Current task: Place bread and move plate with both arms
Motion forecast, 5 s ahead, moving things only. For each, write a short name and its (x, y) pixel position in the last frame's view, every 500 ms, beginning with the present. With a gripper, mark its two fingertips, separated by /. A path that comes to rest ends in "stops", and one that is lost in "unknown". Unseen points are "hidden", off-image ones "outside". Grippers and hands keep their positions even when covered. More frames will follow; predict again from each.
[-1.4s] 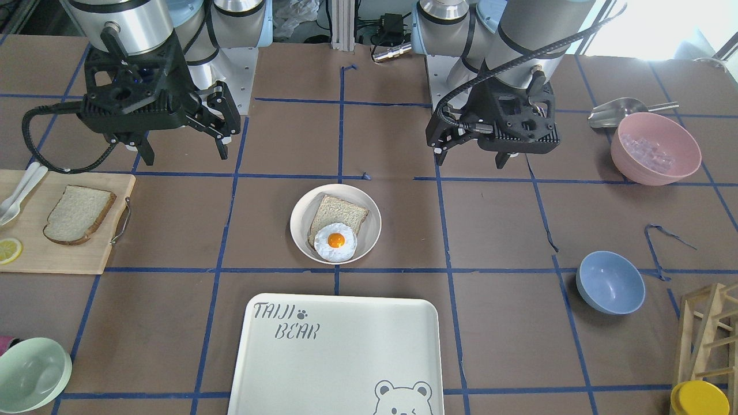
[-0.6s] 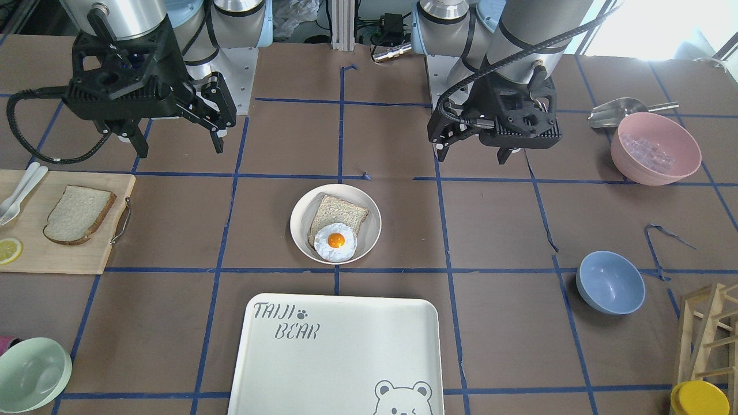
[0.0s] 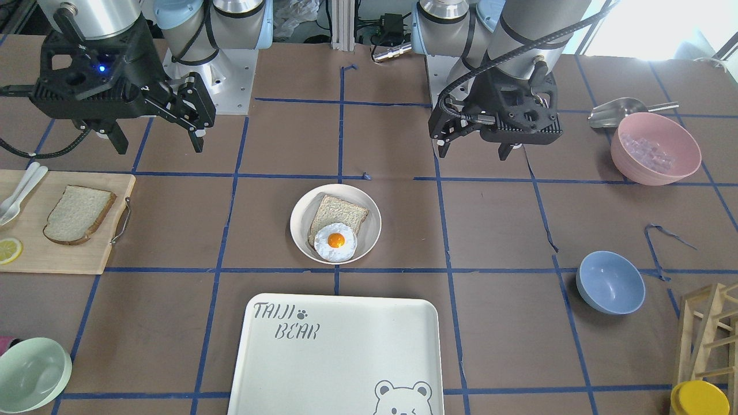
robot's right gripper: (199, 148)/(129, 150) (197, 139)/(128, 140) (195, 141)/(127, 141) (168, 153)/(100, 150) (88, 186)/(33, 177) (93, 209)/(47, 196) (105, 222)/(61, 210) (107, 223)/(67, 211) (109, 220)/(75, 211) (99, 216)/(83, 212) (92, 212)/(88, 211)

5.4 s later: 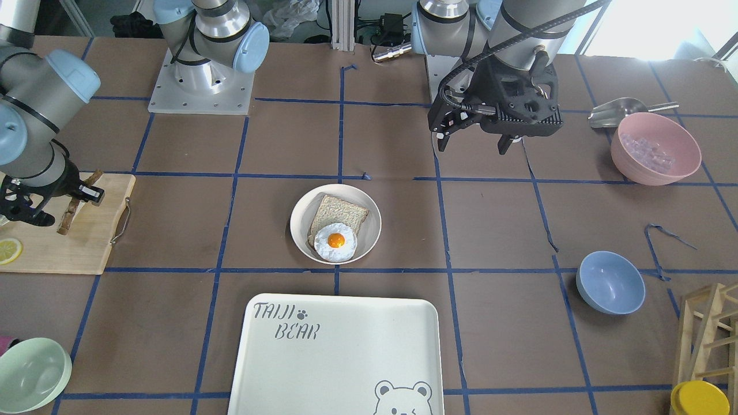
brown-crusted bread slice: (77, 203) (156, 205) (234, 207) (280, 209) (295, 211) (310, 213) (314, 216) (318, 218) (322, 220) (329, 221) (337, 221)
robot's right gripper: (88, 199)/(84, 197) (120, 186)/(115, 184) (234, 189)/(230, 187) (304, 192)/(301, 190) (318, 193)/(314, 191) (320, 197)/(316, 195) (321, 197)/(318, 195) (324, 198)/(320, 195) (332, 204)/(314, 193) (346, 214)/(310, 193) (337, 222)/(293, 205)

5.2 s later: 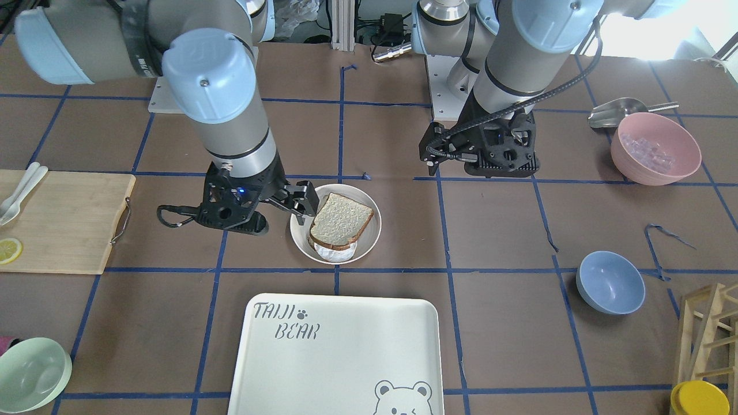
brown-crusted bread slice: (340, 221) (340, 221) (340, 221) (340, 221) (340, 221) (340, 221) (342, 221) (344, 231) (345, 257) (346, 283) (346, 309)
round white plate: (336, 224) (336, 224) (336, 224) (336, 224) (336, 224) (336, 224) (338, 224) (341, 235) (342, 261) (343, 287) (344, 313)
pale bread slice: (338, 220) (338, 220) (338, 220) (338, 220) (338, 220) (338, 220) (340, 221) (342, 231) (343, 257) (344, 283) (344, 309)
fried egg: (336, 241) (336, 241) (336, 241) (336, 241) (336, 241) (336, 241) (338, 242) (342, 254) (345, 283) (349, 312) (350, 339)
robot's left gripper: (484, 173)/(433, 171) (449, 208)/(405, 206) (415, 215)/(376, 214) (403, 220)/(368, 219) (396, 222)/(374, 221) (391, 223)/(375, 223) (386, 223)/(377, 223) (383, 223)/(381, 223) (387, 231)/(385, 231) (392, 269)/(390, 269) (395, 320)/(393, 320)
robot's right gripper: (303, 218)/(253, 210) (228, 170)/(167, 173) (207, 141)/(143, 146) (203, 137)/(138, 141) (201, 142)/(136, 146) stops

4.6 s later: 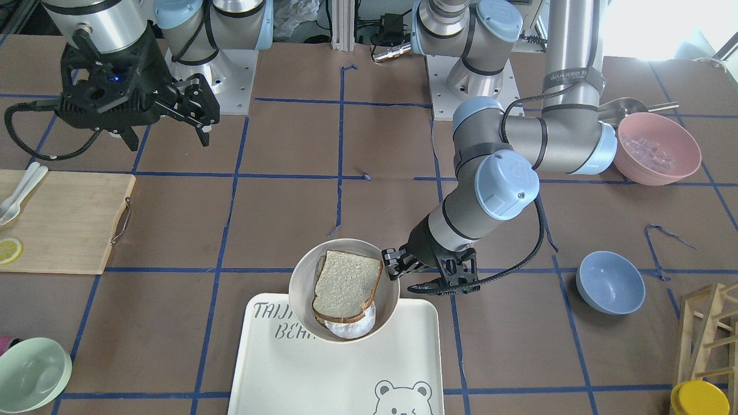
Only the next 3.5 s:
brown-crusted bread slice: (346, 286) (346, 312) (347, 338) (347, 352) stops
round white plate: (344, 289) (344, 316) (345, 342) (344, 356) stops
pale bread slice: (344, 286) (344, 311) (344, 337) (344, 350) stops
fried egg: (349, 315) (350, 342) (350, 369) (352, 382) stops
robot's left gripper: (393, 274)/(391, 275) (395, 324)/(393, 324) (393, 336)/(392, 337) (394, 336)/(391, 337) (415, 313)/(384, 318) (437, 233)/(390, 236) (463, 155)/(415, 158) (504, 144)/(452, 143)

